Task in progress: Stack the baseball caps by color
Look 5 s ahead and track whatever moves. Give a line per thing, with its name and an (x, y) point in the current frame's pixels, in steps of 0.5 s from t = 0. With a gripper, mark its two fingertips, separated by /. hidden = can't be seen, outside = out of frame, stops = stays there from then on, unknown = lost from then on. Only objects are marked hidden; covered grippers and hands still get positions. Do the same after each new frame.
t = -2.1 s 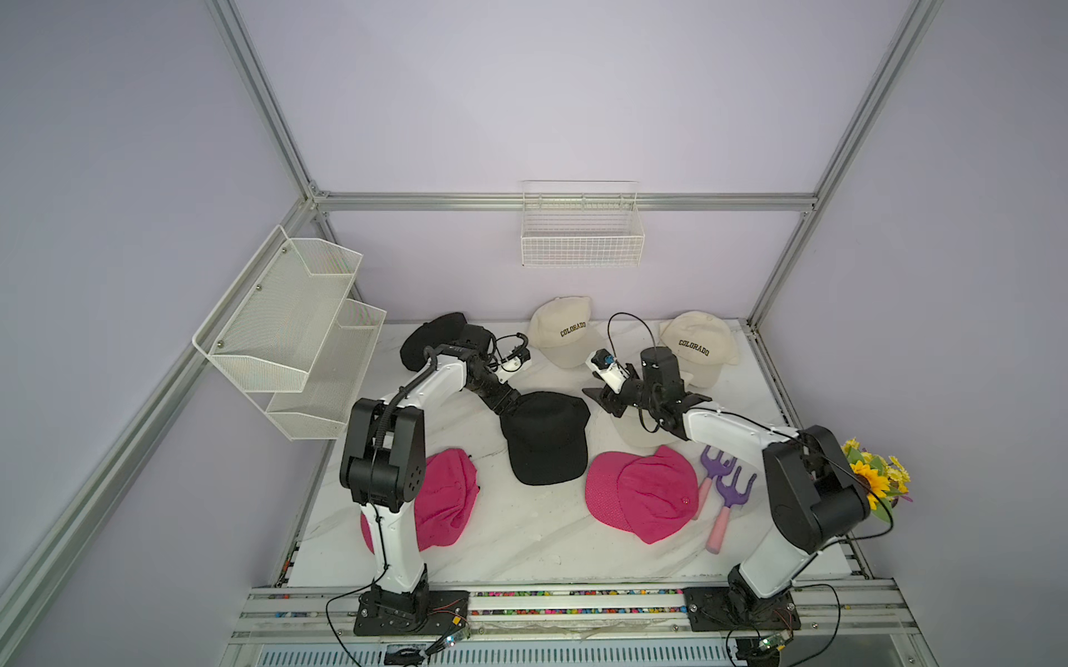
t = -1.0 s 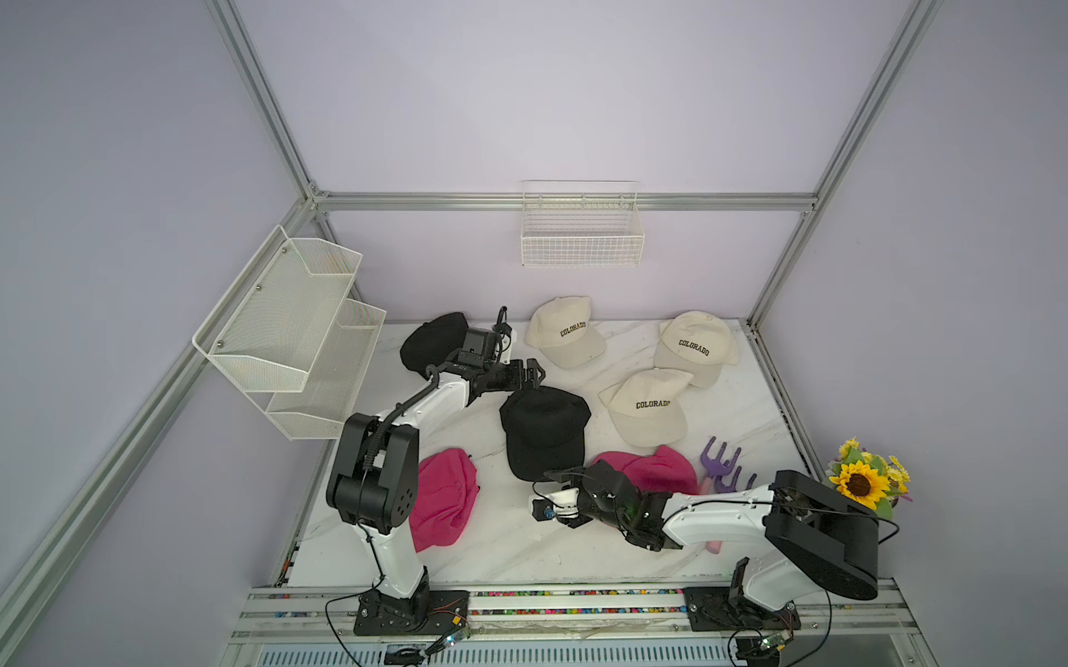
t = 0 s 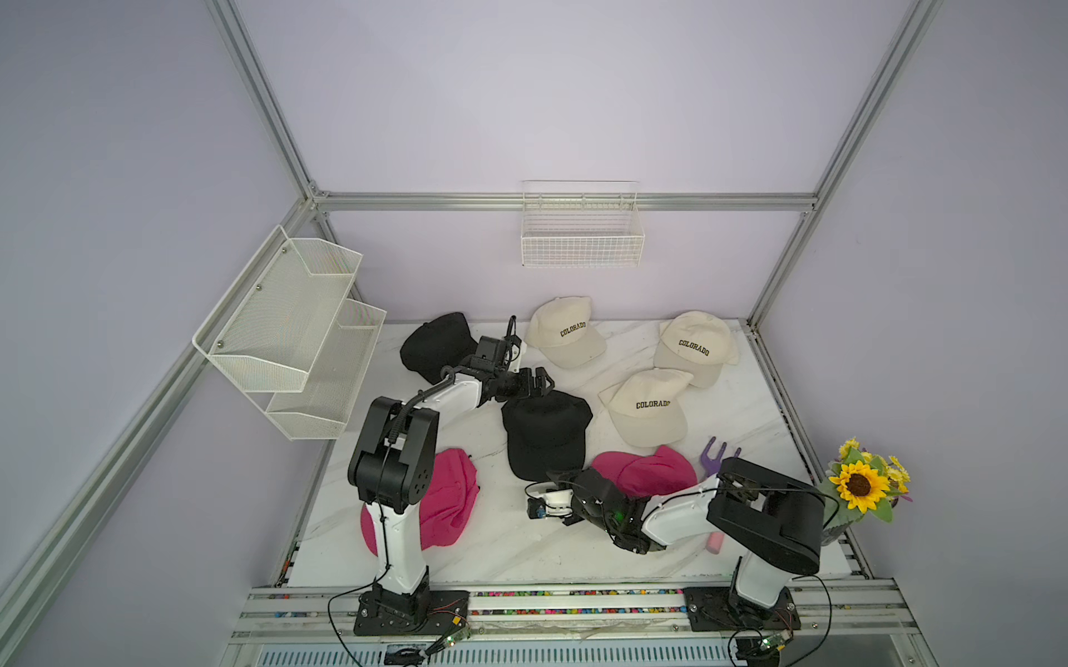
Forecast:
black baseball cap: (439, 347) (439, 347) (439, 347) (439, 347) (440, 347) (442, 347) (442, 347) (442, 347) (442, 345) (444, 341) (462, 329)
robot's left gripper: (524, 389)/(554, 385) (526, 381)/(557, 377) (528, 371)/(559, 367) (528, 383)/(558, 378) (484, 361)/(519, 351) (470, 399)/(502, 379) (469, 402)/(489, 372) (472, 396)/(481, 364) (467, 376)/(469, 351) (460, 361)/(460, 359) (471, 348)/(472, 347)
robot's right gripper: (549, 490)/(550, 471) (546, 458)/(547, 456) (545, 455)/(546, 453) (537, 469)/(538, 467) (542, 456)/(543, 454) (538, 472)/(547, 438) (578, 401)/(618, 377) (615, 353)/(651, 348) (612, 354)/(645, 351) (610, 356)/(641, 352) (621, 354)/(646, 351)

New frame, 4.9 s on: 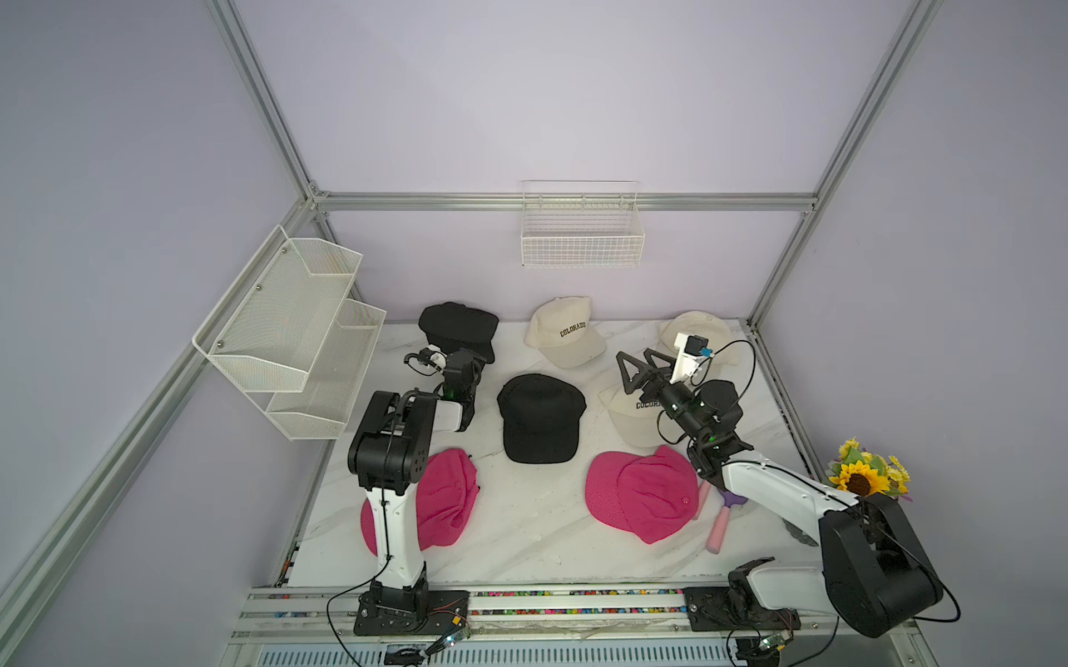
black baseball cap: (459, 333) (484, 297) (541, 325) (576, 353) (591, 369) (592, 366) (592, 364) (611, 361) (633, 358) (655, 356) (652, 345)
robot's left gripper: (470, 352)/(471, 350) (479, 322)/(481, 321) (519, 352)/(520, 352) (543, 381)/(544, 381) (555, 387)/(556, 387) (554, 385)/(555, 385) (556, 383)/(556, 383) (557, 387)/(558, 387) (559, 378)/(560, 378) (532, 373)/(544, 371) (497, 336)/(534, 338)
robot's right gripper: (619, 355)/(645, 352) (620, 350)/(639, 343) (630, 350)/(645, 338) (631, 373)/(638, 351) (624, 387)/(623, 372) (626, 388)/(624, 369) (619, 389)/(616, 368) (622, 379)/(622, 378) (632, 366)/(632, 365) (648, 352)/(649, 350) (647, 339)/(649, 337)

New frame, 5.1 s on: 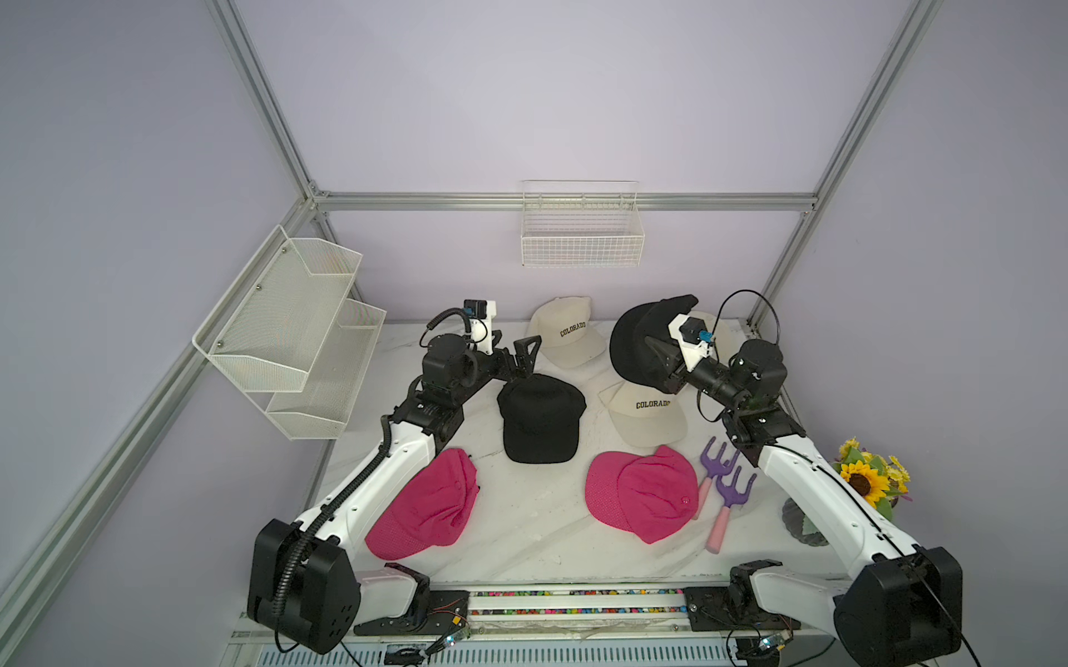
black baseball cap: (651, 344) (612, 323) (604, 340) (589, 352) (579, 367) (572, 378) (578, 389) (596, 402) (586, 412) (574, 425) (559, 420)
robot's left gripper: (502, 332)/(540, 340) (543, 329)/(569, 370) (566, 337)/(573, 388) (579, 335)/(579, 389) (607, 355)/(595, 398) (598, 386)/(595, 394) (596, 383)/(596, 385) (579, 382)/(579, 384) (567, 389)/(567, 391) (566, 396)/(566, 398) (556, 399)/(556, 401)
robot's right gripper: (646, 339)/(647, 337) (613, 351)/(614, 348) (605, 373)/(606, 371) (607, 394)/(608, 391) (600, 412)/(600, 409) (599, 414)/(599, 411) (605, 404)/(607, 399) (620, 401)/(632, 361) (632, 397)/(640, 357) (624, 395)/(627, 363) (613, 387)/(613, 385)

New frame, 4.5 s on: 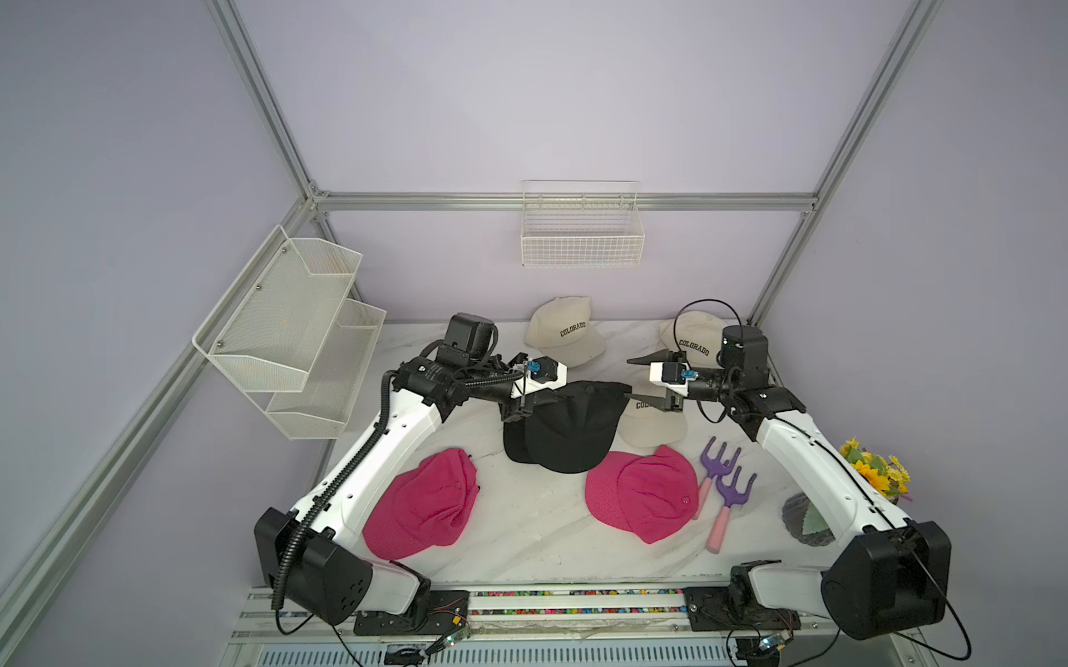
black baseball cap: (574, 425) (559, 420) (543, 415) stops
robot's left gripper: (566, 396)/(566, 398) (556, 399)/(556, 401) (533, 387)/(533, 389) stops
robot's right gripper: (624, 395)/(627, 363) (613, 387)/(613, 385) (573, 387)/(573, 385) (575, 385)/(575, 383) (577, 383)/(577, 381) (582, 368)/(596, 348) (547, 465)/(552, 439) (550, 480)/(551, 457) (549, 467)/(551, 453) (546, 459)/(546, 458) (538, 458)/(538, 456)

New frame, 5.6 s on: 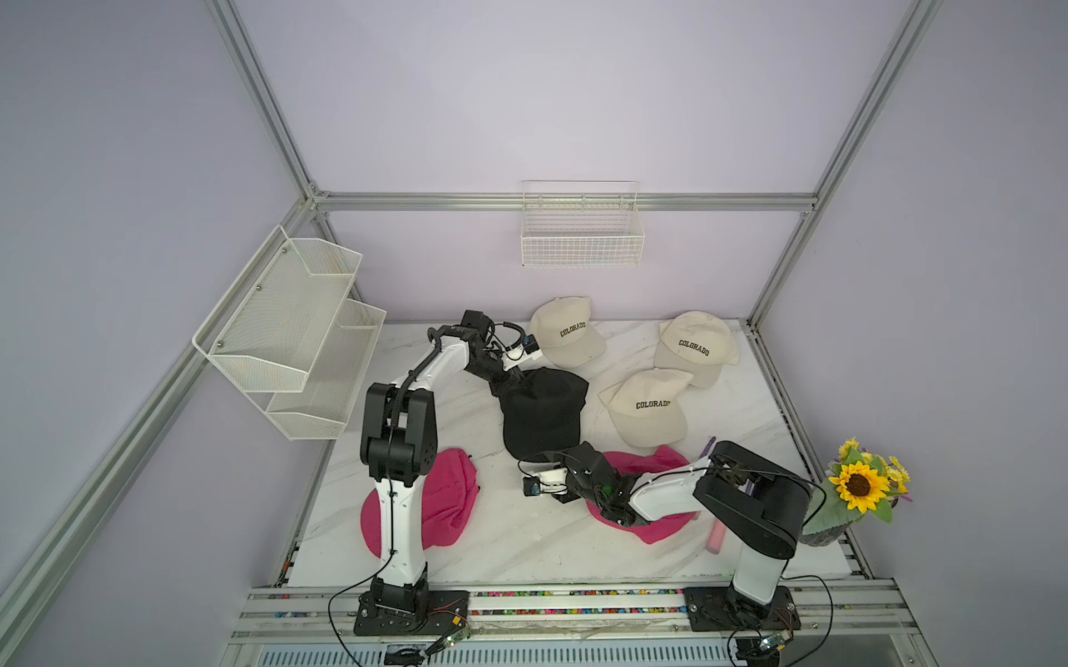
black baseball cap: (542, 417) (537, 410) (533, 409) (529, 406) (524, 406) (509, 404) (489, 385) (483, 356) stops
black baseball cap: (542, 414) (537, 409) (533, 407) (529, 405) (524, 404) (509, 402) (489, 383) (483, 355) stops
robot's left gripper: (530, 386)/(530, 387) (529, 381)/(529, 382) (509, 358)/(530, 382) (489, 330)/(523, 339) (495, 351)/(527, 354) (473, 338)/(509, 336) (426, 362)/(466, 348) (411, 376)/(450, 357) (420, 377)/(458, 358) (452, 378)/(488, 361) (491, 403)/(523, 386)
robot's right gripper: (548, 473)/(548, 450) (540, 449)/(540, 445) (530, 455)/(530, 451) (534, 444)/(534, 441) (531, 452)/(531, 449) (517, 448)/(516, 445) (497, 421)/(497, 418) (487, 386)/(487, 383) (490, 397)/(491, 375) (533, 361)/(568, 337) (588, 342)/(602, 352)

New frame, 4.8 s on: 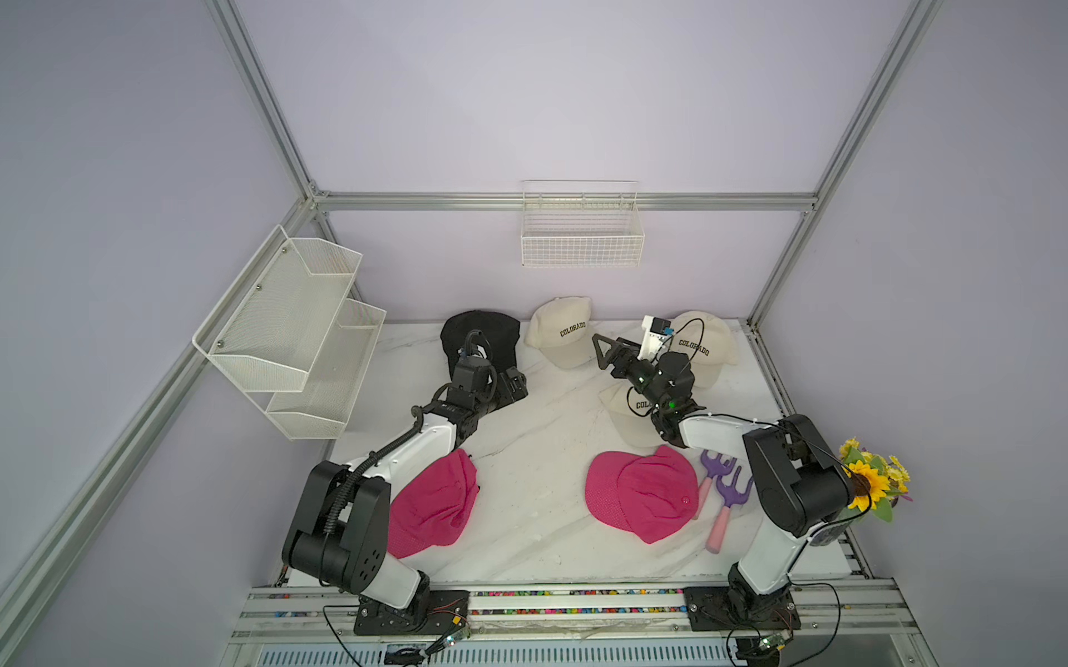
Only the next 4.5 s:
beige Colorado baseball cap: (566, 332) (566, 332) (566, 332) (569, 333) (596, 312) (606, 323) (619, 330) (621, 342) (600, 360) (582, 383)
robot's left gripper: (489, 393)/(523, 378) (491, 399)/(522, 379) (485, 402)/(515, 381) (495, 401)/(523, 382) (545, 386)/(568, 373) (571, 369)/(588, 366) (586, 355)/(599, 352) (604, 353)/(605, 353) (590, 363)/(591, 363) (561, 395)/(562, 397)
robot's right gripper: (593, 337)/(615, 341) (589, 340)/(592, 355) (591, 352)/(593, 367) (591, 349)/(591, 351) (618, 343)/(617, 345) (632, 360)/(631, 362) (637, 368)/(636, 370) (640, 380)/(639, 381) (638, 370)/(651, 382) (638, 354)/(667, 345)

